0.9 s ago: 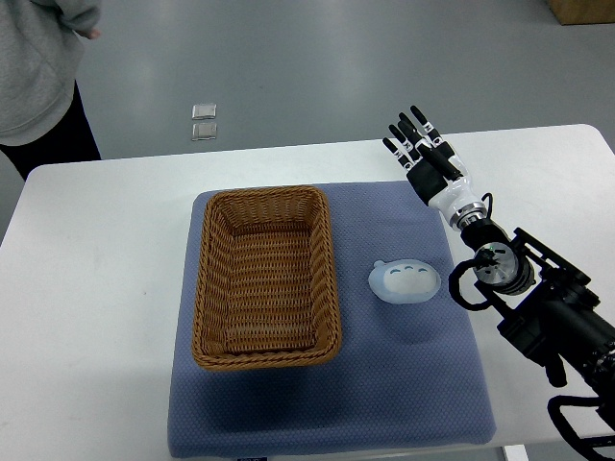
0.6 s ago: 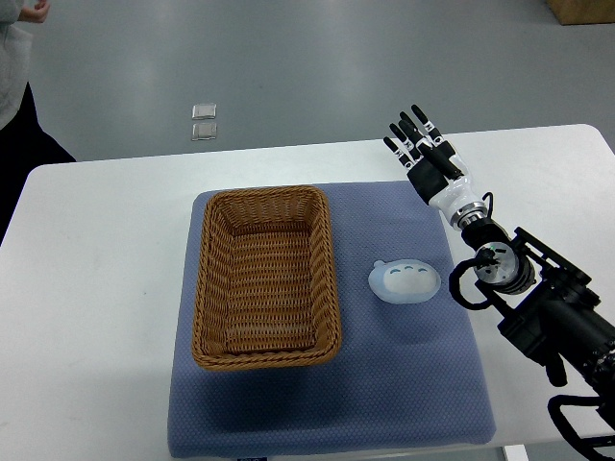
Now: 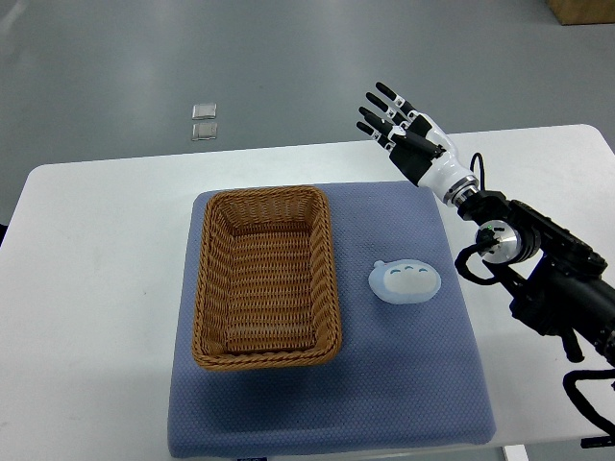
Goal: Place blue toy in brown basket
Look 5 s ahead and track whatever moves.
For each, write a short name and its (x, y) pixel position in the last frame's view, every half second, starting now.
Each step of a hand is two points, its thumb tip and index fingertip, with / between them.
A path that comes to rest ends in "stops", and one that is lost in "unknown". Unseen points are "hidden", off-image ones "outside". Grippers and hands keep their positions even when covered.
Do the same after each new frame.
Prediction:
light blue plush toy: (405, 281) (405, 281) (405, 281) (405, 281) (405, 281) (404, 281) (403, 281) (332, 175) (227, 242) (242, 256) (251, 265)
right black and white robot hand: (395, 137)/(379, 85) (334, 192)/(302, 132) (411, 237)/(360, 187) (432, 278)/(383, 224) (429, 296)/(384, 242) (419, 297)/(386, 251) (409, 293)/(389, 259) (338, 185)/(321, 147) (233, 251)/(214, 211) (255, 280)/(220, 231) (252, 267)/(207, 211)

